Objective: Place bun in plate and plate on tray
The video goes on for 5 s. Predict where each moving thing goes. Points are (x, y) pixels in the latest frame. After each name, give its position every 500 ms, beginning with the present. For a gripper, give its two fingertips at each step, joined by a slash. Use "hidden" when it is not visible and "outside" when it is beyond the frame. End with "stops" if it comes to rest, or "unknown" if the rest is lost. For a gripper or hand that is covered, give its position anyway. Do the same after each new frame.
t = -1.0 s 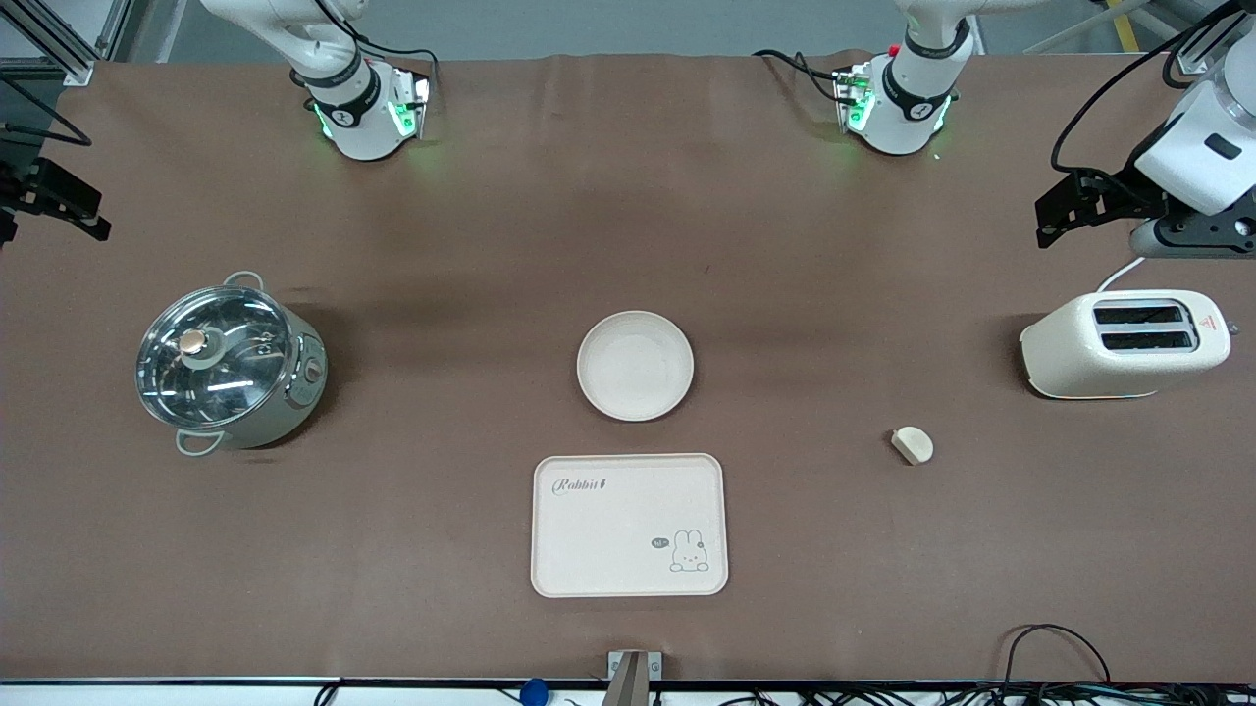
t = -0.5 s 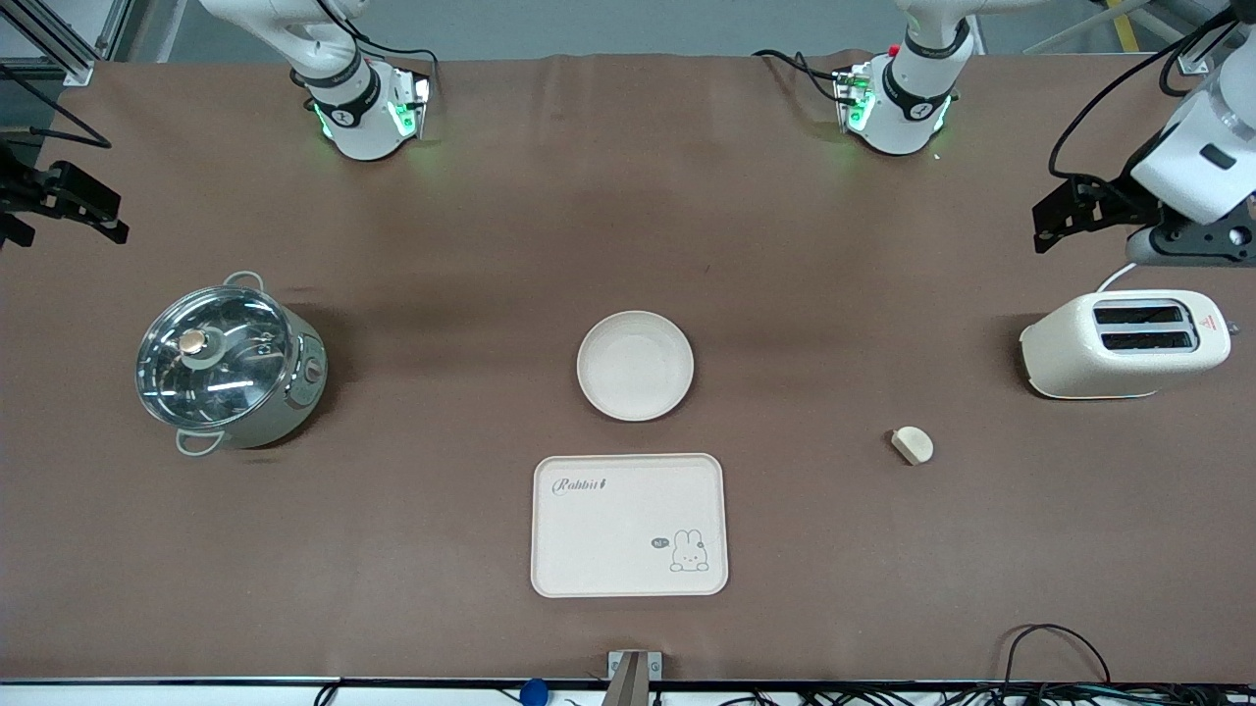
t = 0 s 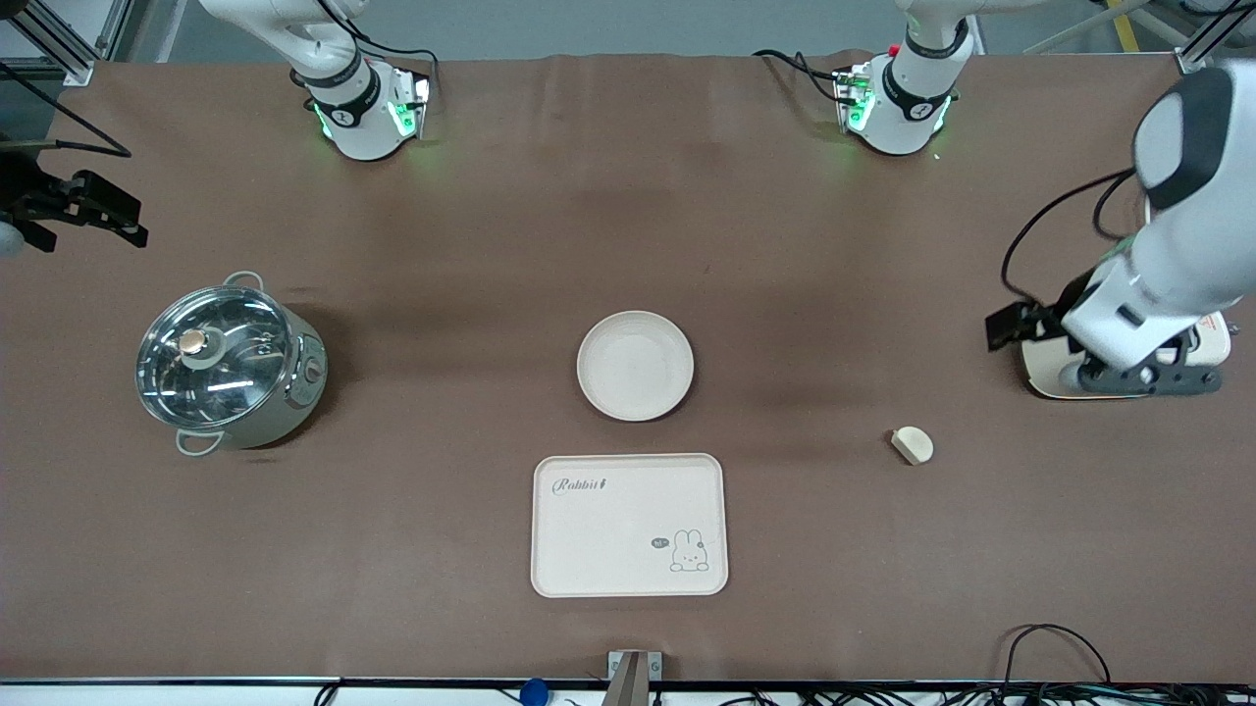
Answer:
small white bun: (911, 445) (911, 445) (911, 445) (909, 445) (856, 443) hidden hidden hidden (648, 357) (648, 357) (648, 369)
robot's left gripper: (993, 346)/(1066, 348) (933, 429)/(989, 417) (904, 456)/(951, 441) (894, 450)/(930, 439) (849, 449)/(864, 442) (690, 400)/(706, 391) (633, 359)/(652, 351) (625, 376)/(668, 357) (733, 411)/(790, 391) (897, 372)/(973, 367) (1006, 293)/(1095, 293)
robot's right gripper: (59, 244)/(143, 240) (89, 234)/(176, 224) (76, 244)/(162, 239) (37, 255)/(116, 260) (47, 253)/(125, 258) (61, 254)/(137, 258) (220, 333)/(278, 339) (389, 384)/(437, 398) (500, 363)/(545, 377) (546, 348)/(591, 358) (570, 358)/(597, 365)

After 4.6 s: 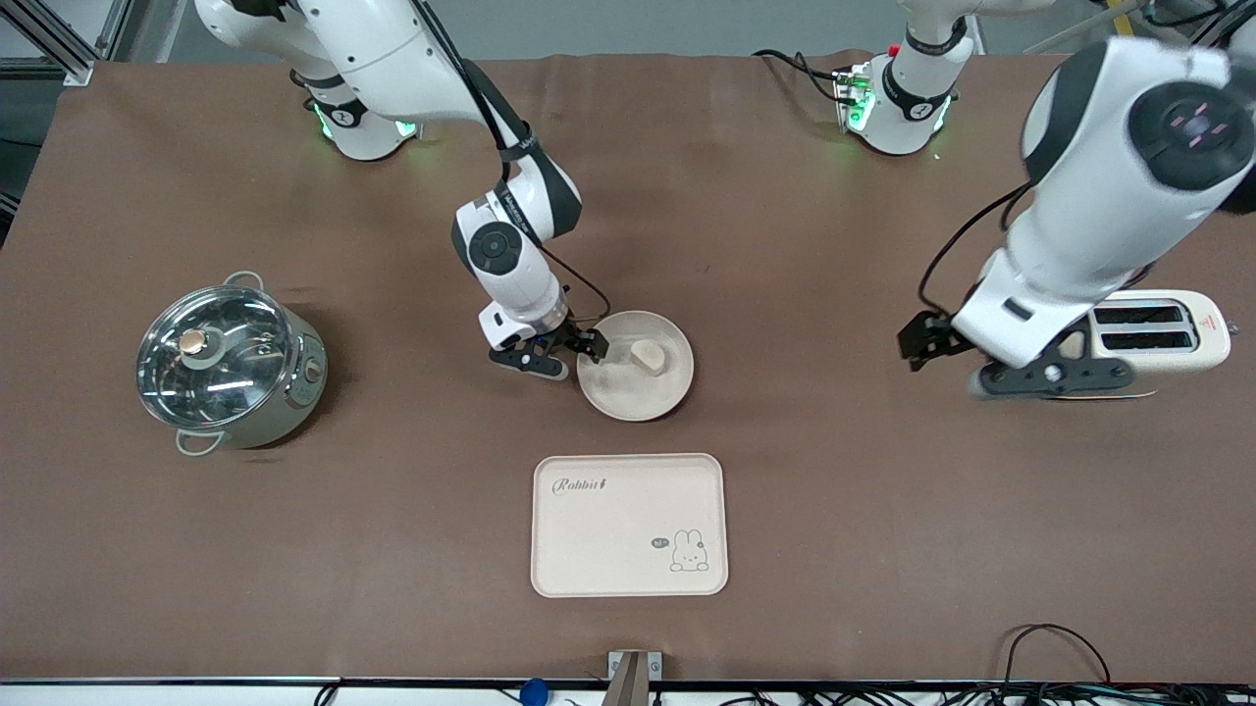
small white bun: (648, 357) (648, 372) (649, 387) (638, 459) (617, 524) (640, 537) stops
round cream plate: (634, 365) (632, 379) (629, 393) (607, 444) (587, 507) (612, 523) (617, 530) stops
robot's left gripper: (917, 363)/(995, 359) (1016, 276)/(1105, 278) (1023, 234)/(1112, 237) (1026, 239)/(1115, 242) (1032, 242)/(1120, 244) stops
robot's right gripper: (550, 348)/(595, 358) (573, 360)/(594, 365) (578, 367)/(585, 368) (549, 424)/(552, 425) (528, 485)/(530, 486) (557, 500)/(559, 501) (562, 508)/(565, 509) (545, 504)/(578, 519) (478, 481)/(523, 505) (253, 423)/(316, 447) (15, 276)/(95, 290)

